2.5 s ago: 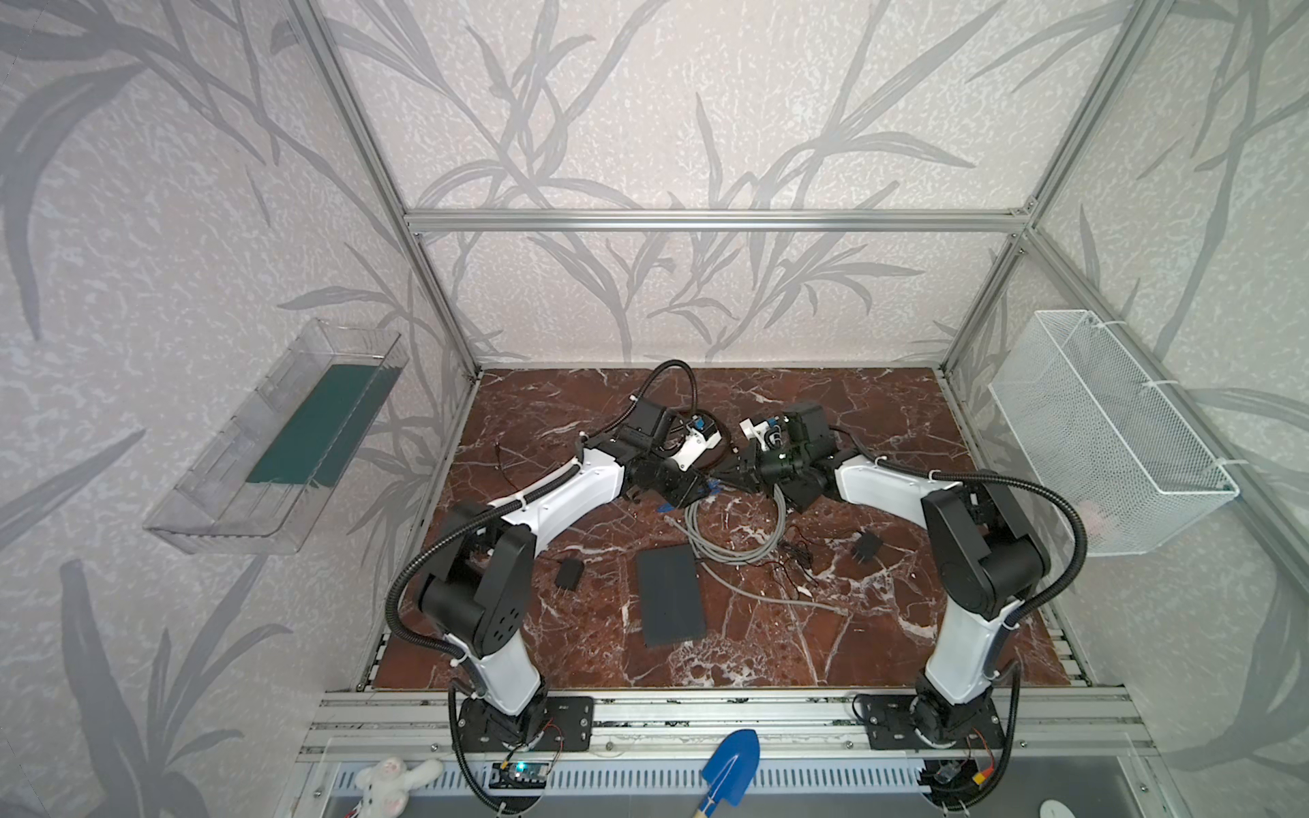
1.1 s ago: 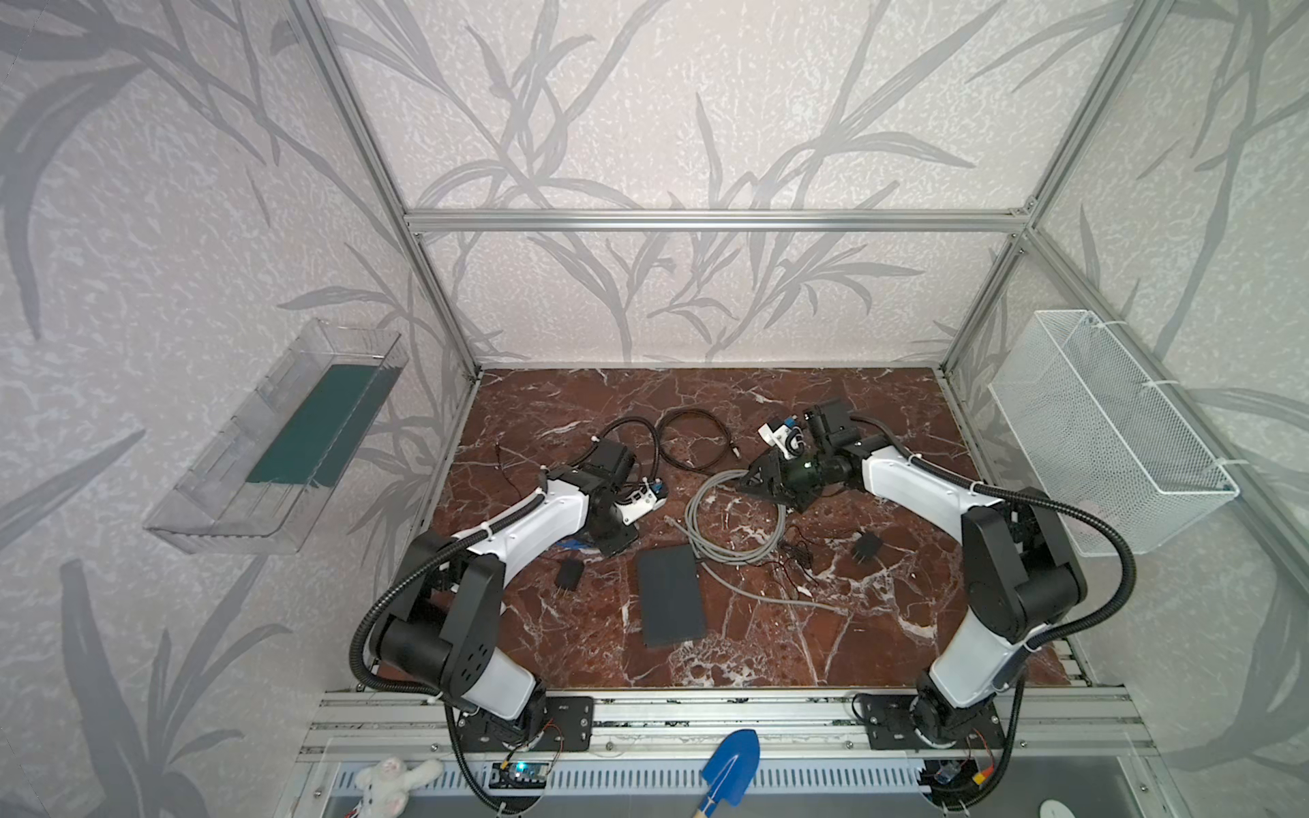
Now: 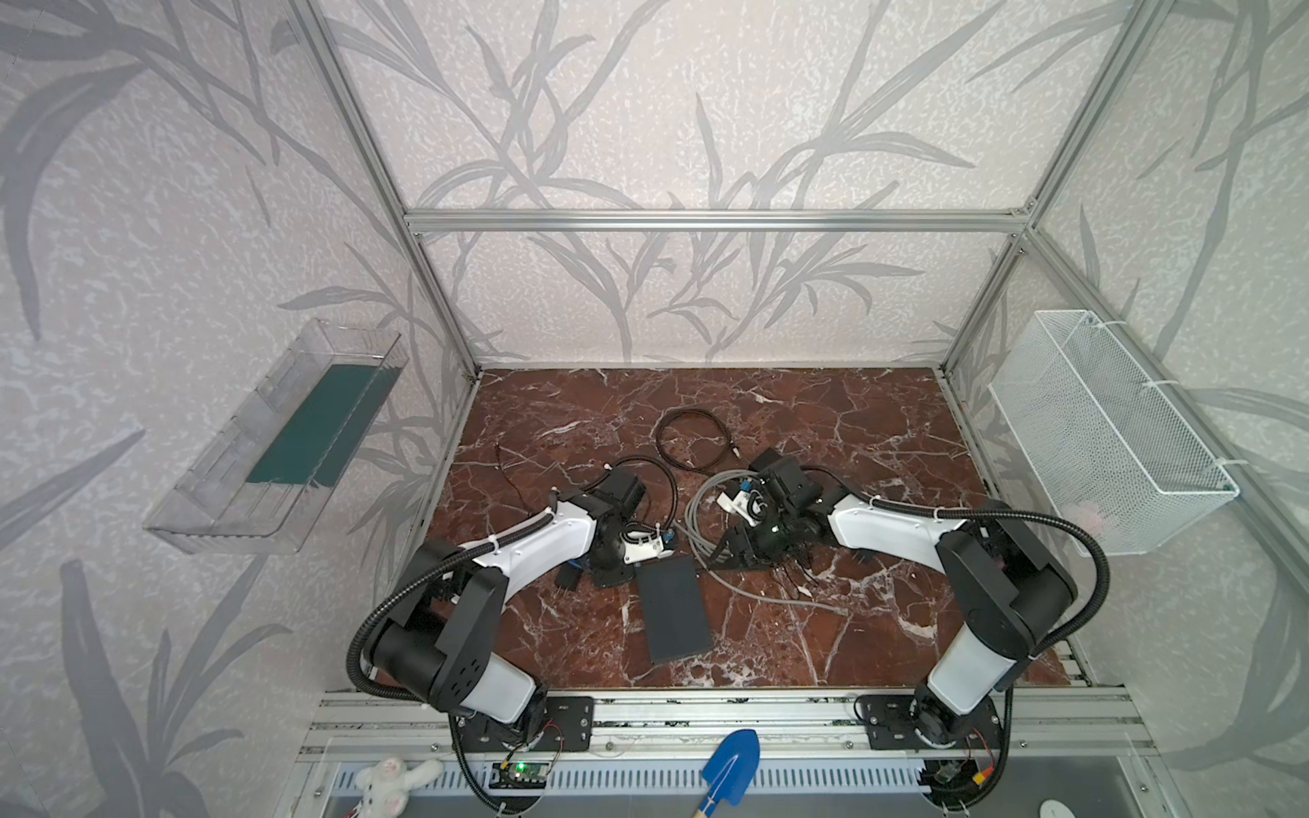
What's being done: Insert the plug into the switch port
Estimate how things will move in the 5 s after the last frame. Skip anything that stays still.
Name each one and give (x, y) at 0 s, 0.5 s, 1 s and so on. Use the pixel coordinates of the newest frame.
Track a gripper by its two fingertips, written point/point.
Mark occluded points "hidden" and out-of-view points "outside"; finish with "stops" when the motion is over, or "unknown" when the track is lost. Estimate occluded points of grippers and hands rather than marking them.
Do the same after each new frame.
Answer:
robot's left gripper: (622, 573)/(623, 577) (608, 589)/(609, 593) (625, 596)/(625, 600) (637, 580)/(637, 585) (637, 579)/(638, 583) (639, 577)/(639, 581) stops

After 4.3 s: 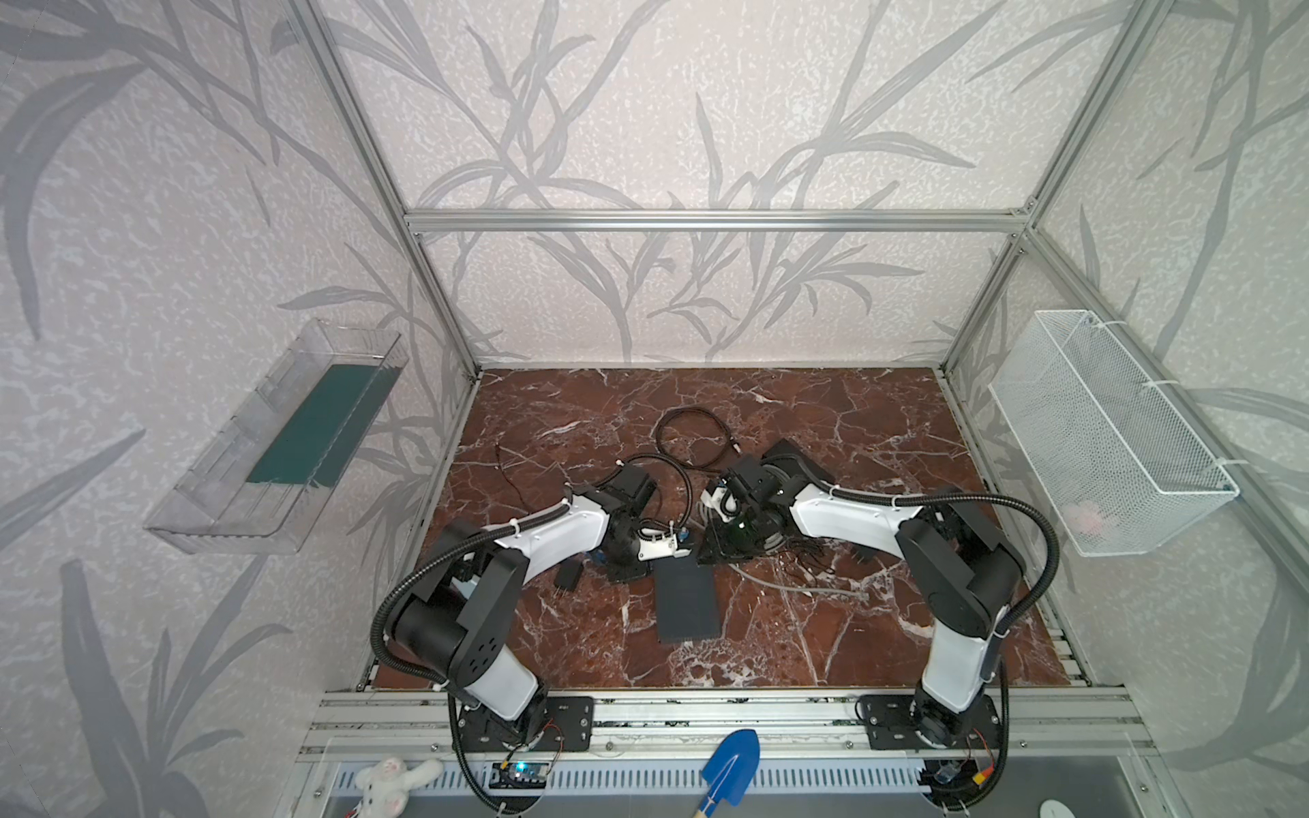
robot's left gripper: (647, 571)/(648, 575) (647, 572)/(647, 575) (647, 571)/(648, 575) (646, 571)/(647, 575) (642, 561)/(643, 567) (651, 542)/(653, 553) (636, 542)/(640, 556) (635, 561)/(637, 570) stops

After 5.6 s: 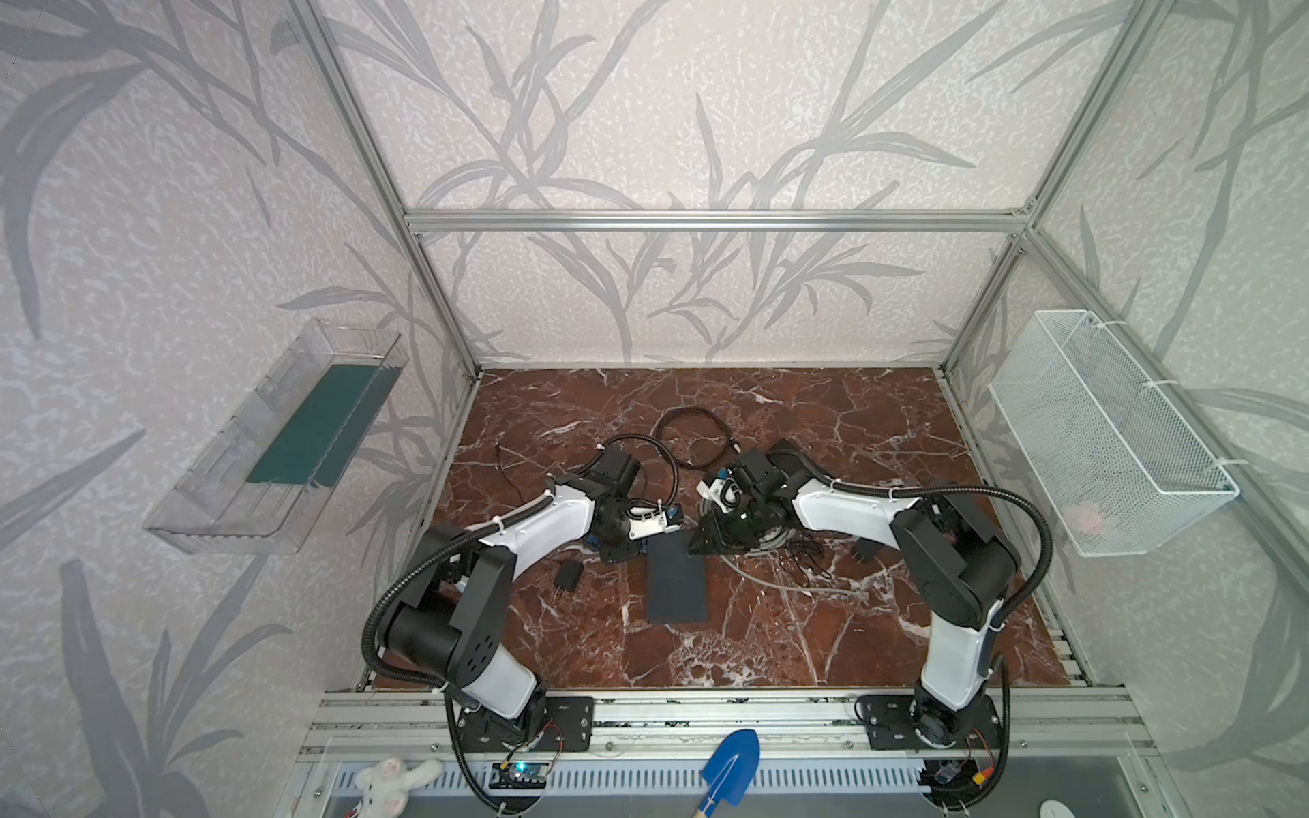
large dark gray network switch: (677, 575) (677, 575) (677, 575) (675, 575) (671, 575) (669, 551) (668, 545) (667, 544) (651, 524) (636, 503) (631, 500)
robot's left gripper: (635, 540)/(637, 554) (624, 455)/(652, 497) (616, 469)/(662, 477) (619, 574)/(660, 565) (646, 582)/(675, 573) (638, 556)/(665, 546) (621, 517)/(650, 508) (631, 562)/(661, 552) (641, 544)/(665, 533) (614, 510)/(639, 499) (599, 492)/(625, 481)
robot's right gripper: (689, 550)/(703, 551) (699, 527)/(715, 526) (709, 543)/(727, 543) (694, 566)/(710, 567) (687, 566)/(696, 567) (659, 529)/(668, 530) (652, 506)/(663, 506) (685, 549)/(701, 549) (676, 544)/(688, 545) (645, 510)/(657, 513) (650, 500)/(665, 500)

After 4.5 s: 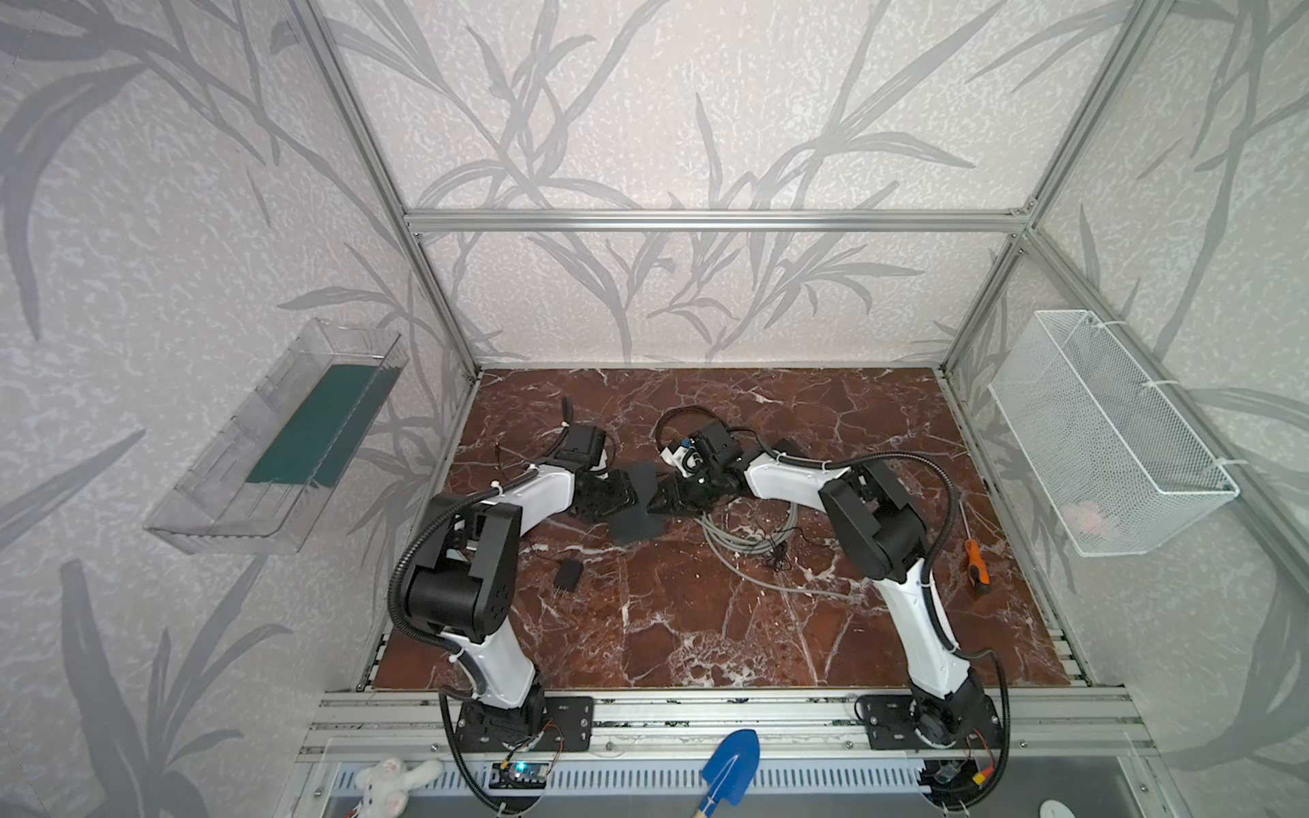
black power adapter: hidden hidden (865, 546) (865, 542) (848, 510) (752, 410) (644, 445) (628, 481) hidden hidden hidden
robot's left gripper: (614, 510)/(639, 499) (599, 492)/(625, 481) (588, 474)/(619, 464) (582, 471)/(614, 463) (580, 471)/(613, 463) (579, 471)/(611, 461) (557, 467)/(589, 453) (567, 467)/(599, 454) (570, 471)/(603, 459) (590, 542)/(641, 535) (610, 548)/(657, 533)
robot's right gripper: (645, 510)/(657, 513) (650, 500)/(665, 500) (814, 507)/(843, 515) (849, 540)/(878, 552) (850, 510)/(865, 518) (735, 381)/(748, 383) (627, 458)/(638, 457) (616, 487)/(628, 484) (618, 482)/(635, 476) (713, 445)/(733, 443) (720, 464)/(739, 463)

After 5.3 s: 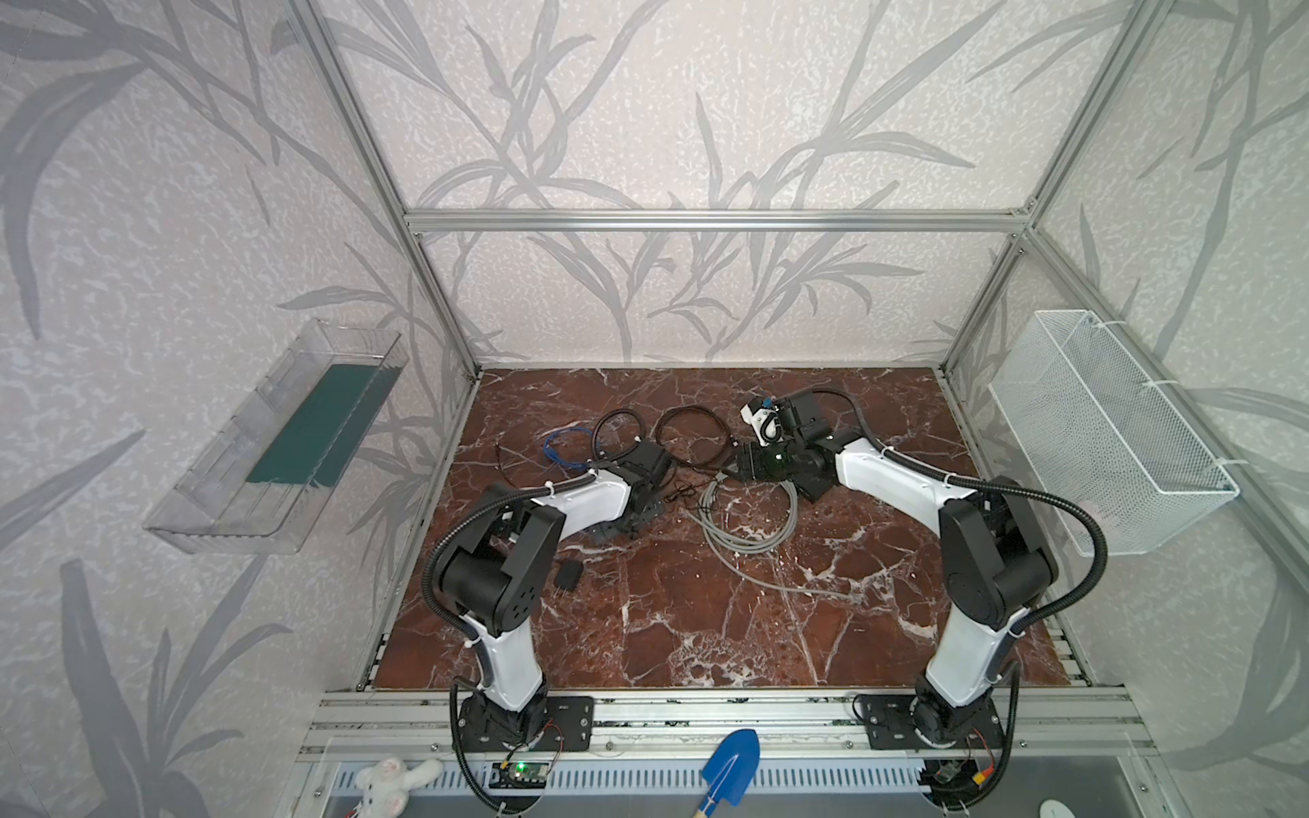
large dark gray network switch: (618, 503) (579, 464) stops
blue ethernet cable: (569, 448) (554, 419) stops
black power adapter: (569, 575) (569, 575) (569, 575) (569, 575) (576, 572) (612, 561) (620, 556) (620, 554) (620, 554) (653, 534) (706, 516)
robot's left gripper: (600, 529)/(641, 508) (563, 496)/(600, 474) (572, 495)/(615, 471) (541, 565)/(586, 540) (565, 587)/(600, 566) (628, 582)/(664, 571) (529, 543)/(562, 518) (518, 533)/(534, 521) (530, 528)/(530, 528) (599, 472)/(599, 472) (736, 421)/(736, 421)
robot's right gripper: (722, 469)/(742, 468) (728, 486)/(747, 486) (736, 488)/(757, 487) (750, 514)/(771, 511) (753, 515)/(773, 513) (788, 491)/(809, 493) (777, 497)/(797, 497) (773, 497)/(793, 496) (780, 479)/(800, 479) (794, 471)/(814, 473) (804, 463)/(824, 469)

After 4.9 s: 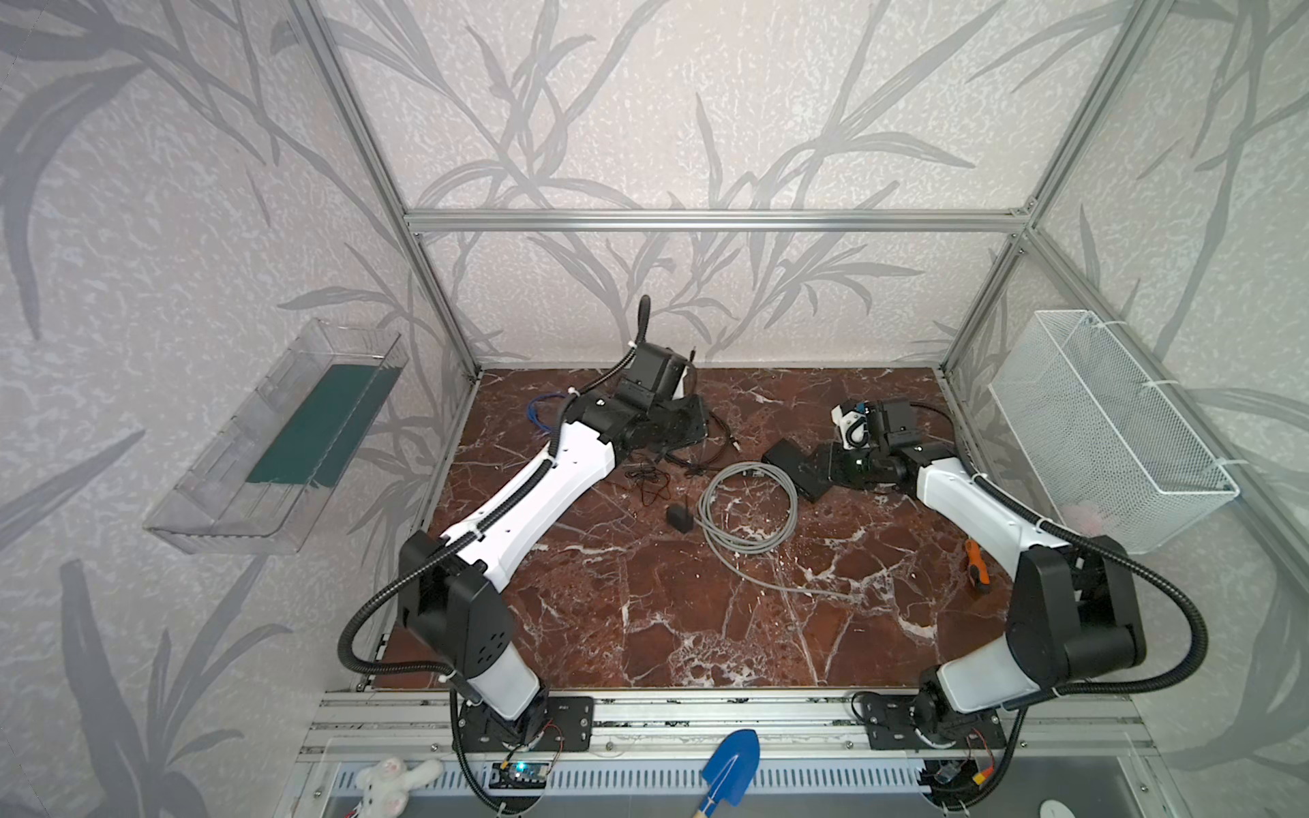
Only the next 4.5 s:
black power adapter: (679, 517) (816, 509) (821, 555) (824, 585) stops
robot's left gripper: (710, 427)/(710, 427) (837, 435)/(837, 435) (860, 475)/(860, 475) (840, 508)/(840, 508) (831, 531)/(831, 531) (833, 527)/(834, 527) (828, 521)/(838, 523) (776, 452)/(788, 450) (783, 467)/(796, 465) (784, 479)/(796, 476)
robot's right gripper: (802, 465)/(822, 470) (831, 475)/(852, 483) (871, 473)/(892, 484) (842, 481)/(861, 493) (829, 479)/(840, 489) (829, 481)/(833, 484) (832, 486)/(832, 487) (809, 491)/(809, 491) (797, 507)/(797, 507) (791, 507)/(791, 507)

